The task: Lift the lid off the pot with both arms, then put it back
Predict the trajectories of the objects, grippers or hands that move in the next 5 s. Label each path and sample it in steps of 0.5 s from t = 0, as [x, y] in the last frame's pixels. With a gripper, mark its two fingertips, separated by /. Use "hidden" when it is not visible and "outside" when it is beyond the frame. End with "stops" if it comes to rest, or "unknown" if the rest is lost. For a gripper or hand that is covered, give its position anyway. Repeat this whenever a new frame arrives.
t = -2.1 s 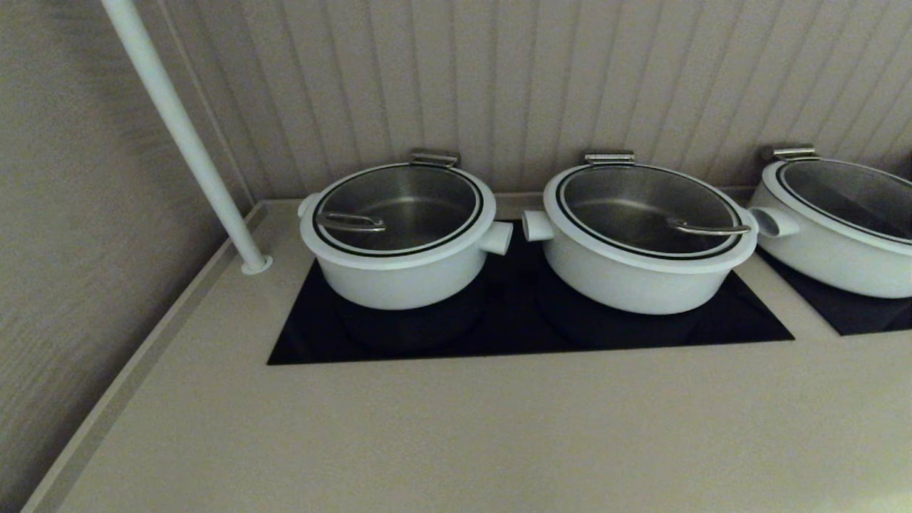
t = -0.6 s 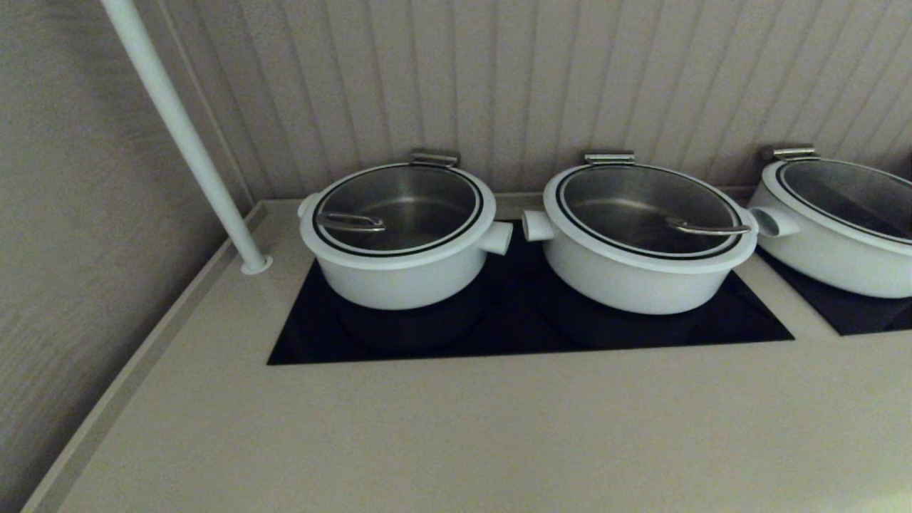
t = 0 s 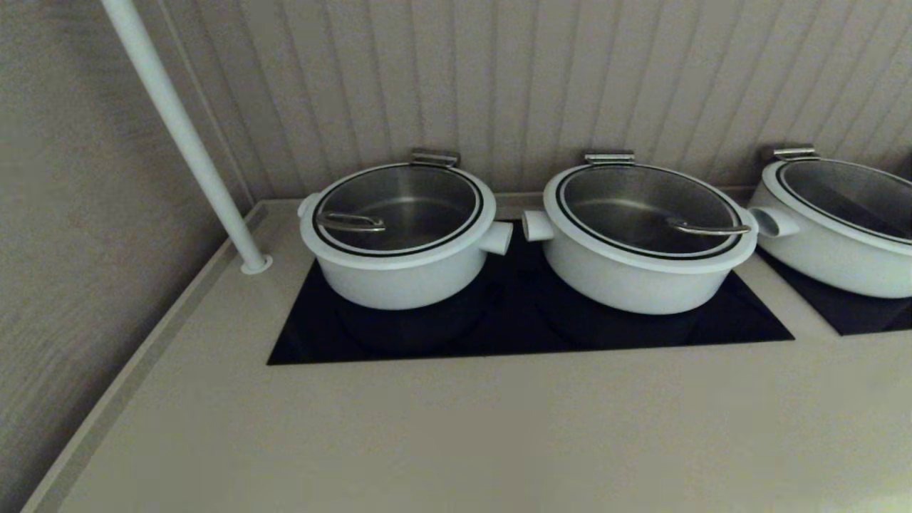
robot's left gripper: outside outside/[0, 455] [137, 404]/[140, 407] [205, 346]/[208, 349] [254, 302]/[256, 304] [287, 297]/[290, 298] [313, 288]/[316, 290] [340, 264]/[342, 266] [358, 251]/[360, 252] [363, 250]/[365, 251] [355, 245]/[357, 246]

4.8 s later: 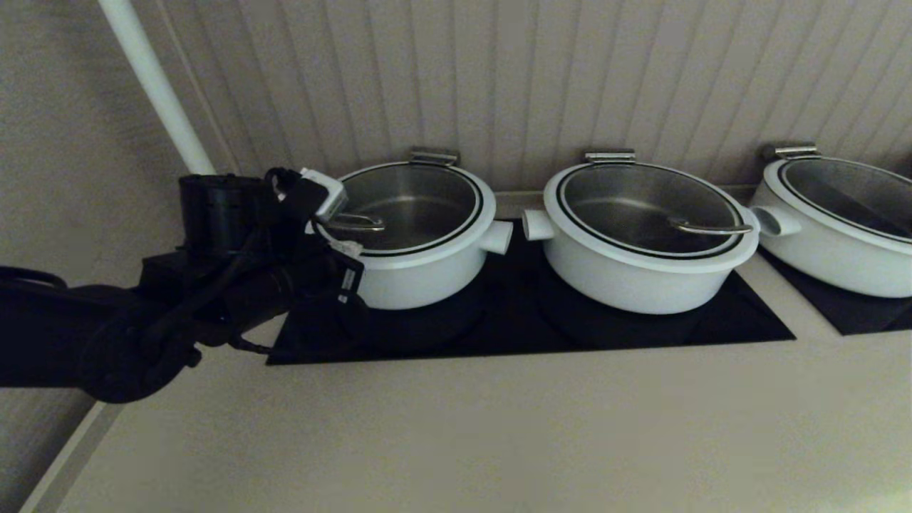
robot's left gripper: [360, 246]/[362, 247] [353, 247]/[355, 248] [355, 237]/[357, 237] [352, 227]/[354, 228] [352, 225]/[354, 226] [350, 212]/[352, 212] [348, 186]/[350, 187] stops

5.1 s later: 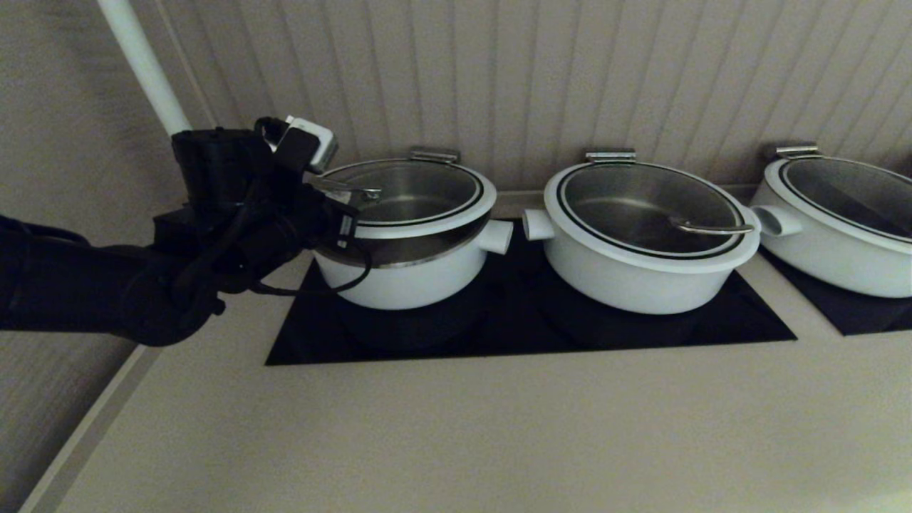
robot's left gripper: [348, 191]/[350, 192] [348, 191]/[351, 191] [350, 183]/[352, 184] [352, 178]/[354, 178] stops
robot's right gripper: outside [805, 342]/[807, 338] [733, 331]/[734, 327] [640, 300]/[641, 297] [543, 292]/[545, 289] [501, 299]/[502, 296] [488, 280]/[490, 278] [476, 258]/[478, 256] [463, 240]/[464, 238] [452, 238]/[453, 237] [446, 237]/[448, 236]

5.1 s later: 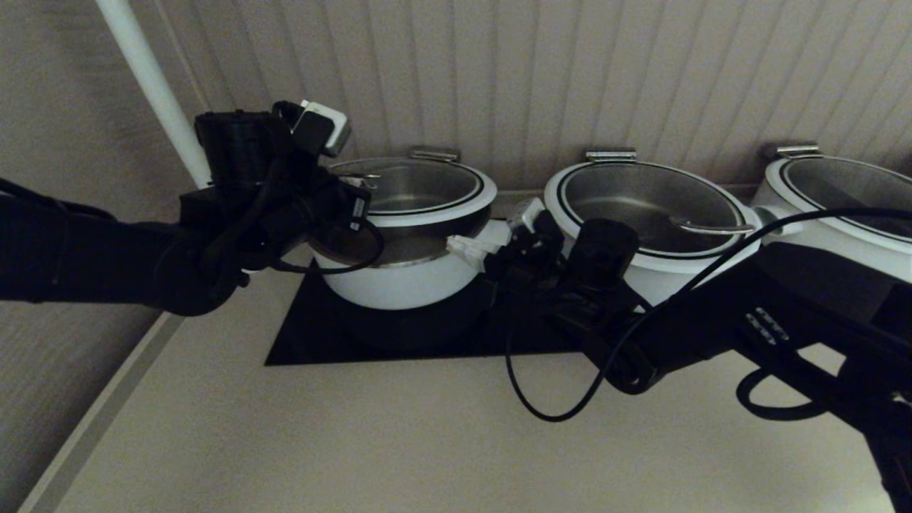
robot's right gripper: [446, 238]/[447, 236] [444, 236]/[445, 234] [439, 227]/[441, 226] [436, 219]/[438, 217] [436, 227]/[437, 225] [435, 221]/[437, 220] [438, 214]/[440, 213] [438, 209]/[440, 207] stops

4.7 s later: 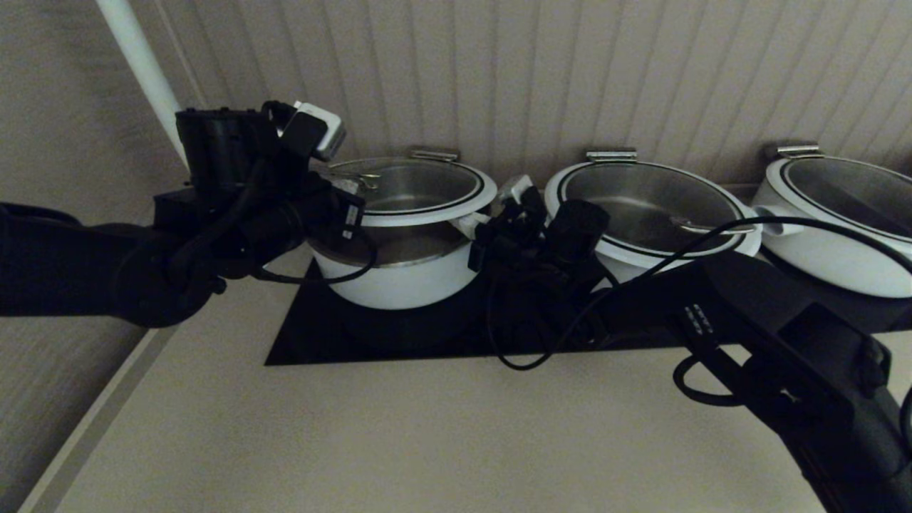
robot's left gripper: [355, 184]/[357, 185] [353, 190]/[355, 191] [351, 191]/[353, 192] [346, 186]/[348, 187] [339, 187]/[342, 188] [333, 189]/[335, 190] [324, 191]/[326, 192] [313, 195]/[315, 196] [299, 194]/[301, 195] [284, 200]/[287, 201] [261, 221]/[264, 222]
robot's right gripper: [443, 204]/[445, 203] [443, 203]/[445, 202] [446, 202]/[447, 200] [448, 200]/[450, 198] [450, 198]/[451, 197] [453, 198]/[454, 196] [455, 197]/[456, 196] [458, 194]/[459, 193] stops

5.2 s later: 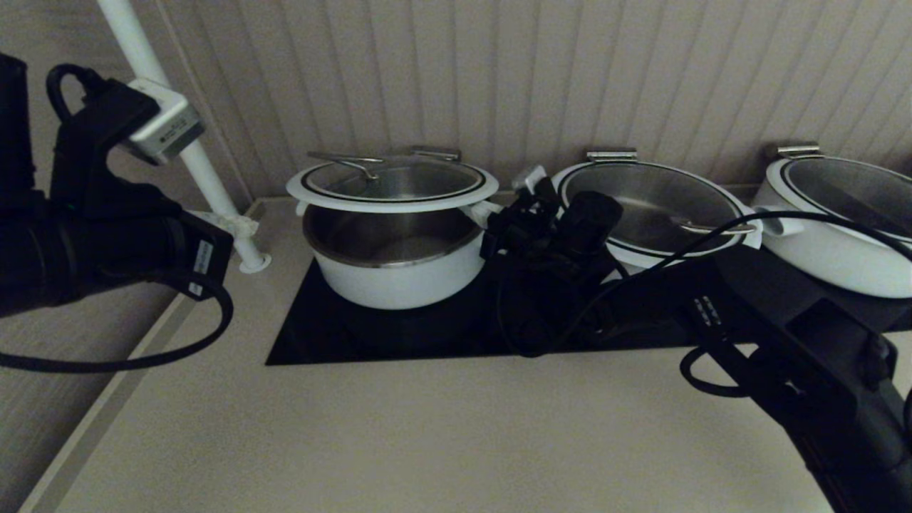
robot's left gripper: [255, 221]/[258, 222] [224, 247]/[227, 248] [197, 255]/[200, 256] [182, 256]/[186, 257] [151, 295]/[155, 296] [136, 299]/[140, 300] [148, 260]/[152, 260] [182, 244]/[185, 245] [219, 243]/[222, 244] [252, 222]/[255, 223] [276, 212]/[279, 212]

